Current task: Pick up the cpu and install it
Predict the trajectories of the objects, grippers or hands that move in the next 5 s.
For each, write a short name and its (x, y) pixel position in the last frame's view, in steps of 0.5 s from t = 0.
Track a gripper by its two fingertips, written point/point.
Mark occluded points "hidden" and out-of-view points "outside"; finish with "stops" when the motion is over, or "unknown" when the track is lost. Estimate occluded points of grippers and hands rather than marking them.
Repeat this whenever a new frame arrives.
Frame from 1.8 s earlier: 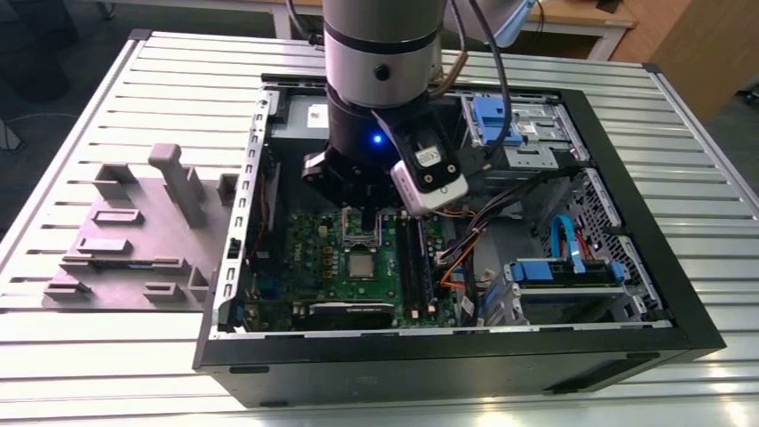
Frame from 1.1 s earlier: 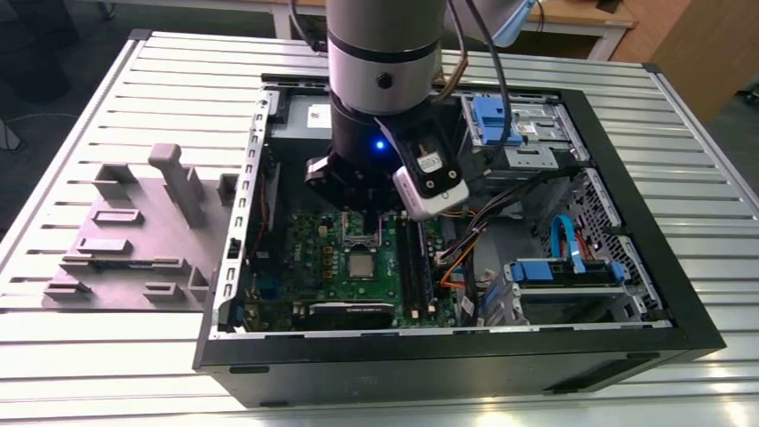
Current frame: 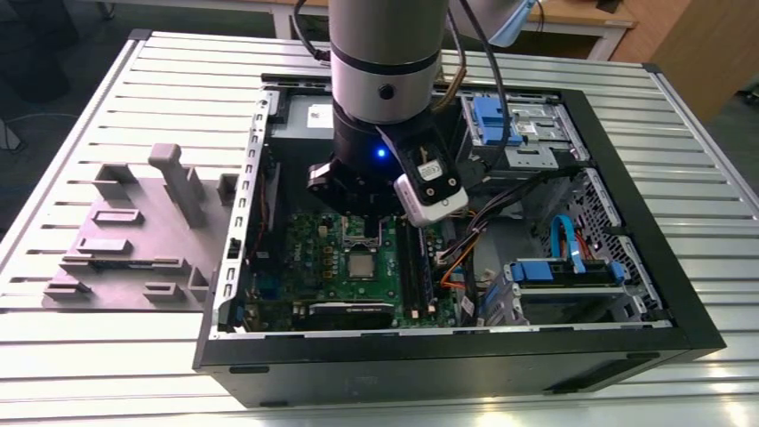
gripper: (375, 236)/(375, 236) (375, 236)/(375, 236) (375, 236)/(375, 236) (376, 237)/(376, 237) (380, 240)/(380, 240) (385, 243)/(385, 243) (387, 246)/(387, 246) (389, 247)/(389, 247) (392, 247)/(392, 247) stops

